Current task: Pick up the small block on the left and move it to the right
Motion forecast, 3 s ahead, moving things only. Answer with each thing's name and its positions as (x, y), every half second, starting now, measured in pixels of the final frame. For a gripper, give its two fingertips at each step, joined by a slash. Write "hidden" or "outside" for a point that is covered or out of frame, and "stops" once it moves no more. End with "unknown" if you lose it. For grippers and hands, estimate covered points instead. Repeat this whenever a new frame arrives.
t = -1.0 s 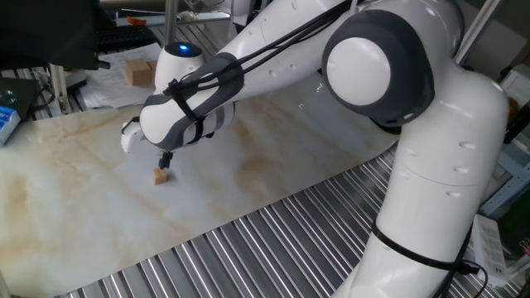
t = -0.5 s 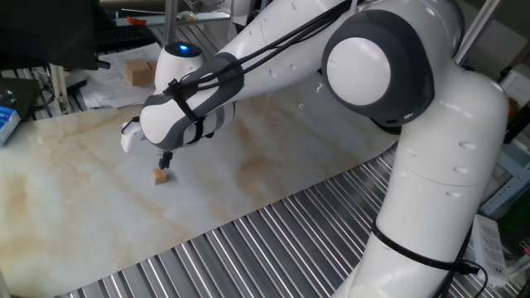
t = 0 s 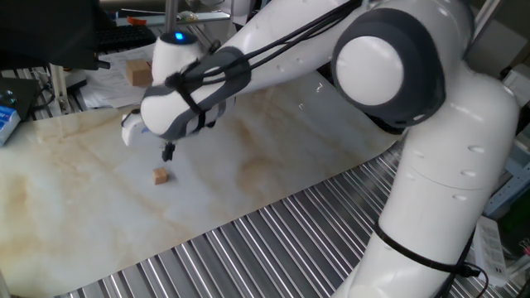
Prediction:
gripper: (166, 161)/(166, 161) (175, 136)/(175, 136) (189, 124)/(189, 124) (202, 113)/(202, 113) (208, 111)/(208, 111) stops

